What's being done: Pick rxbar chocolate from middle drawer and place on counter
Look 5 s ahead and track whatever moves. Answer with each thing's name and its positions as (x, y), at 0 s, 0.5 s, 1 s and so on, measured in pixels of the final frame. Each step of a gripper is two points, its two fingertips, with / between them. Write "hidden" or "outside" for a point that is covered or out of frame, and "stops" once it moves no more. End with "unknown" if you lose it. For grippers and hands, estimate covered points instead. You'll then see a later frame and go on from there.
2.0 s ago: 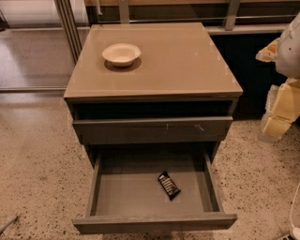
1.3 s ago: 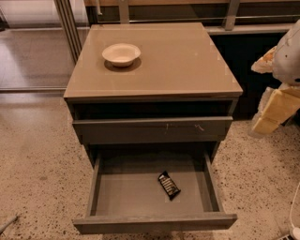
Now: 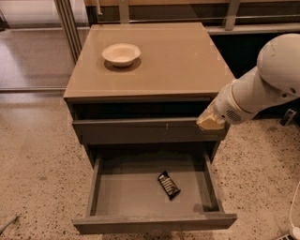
robot gripper with yellow fingers: (201, 128)/(197, 122) (203, 142)/(199, 136) (205, 155)/(201, 150) (204, 174)/(199, 169) (203, 181)/(199, 176) (200, 182)/(196, 176) (192, 183)/(188, 177) (184, 184)/(180, 178) (180, 185)/(176, 179) (178, 187)/(174, 182) (177, 189)/(172, 184)

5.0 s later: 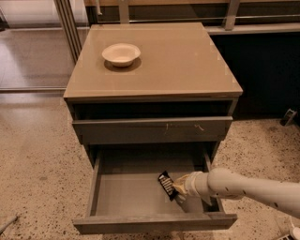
robot gripper with yellow fingers: (177, 189)/(172, 184) (169, 196)/(181, 174) (165, 198)/(184, 170) (163, 198)/(183, 169) (161, 199)/(181, 169) (161, 198)/(178, 170) (162, 193)/(175, 173) (163, 190)/(174, 174) (165, 187)/(172, 176) (164, 188)/(171, 176) (162, 191)/(167, 176)

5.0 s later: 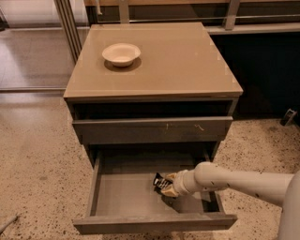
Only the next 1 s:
robot gripper with yellow fingers: (162, 191)/(167, 176) (160, 193)/(162, 177) (161, 191)/(160, 176)

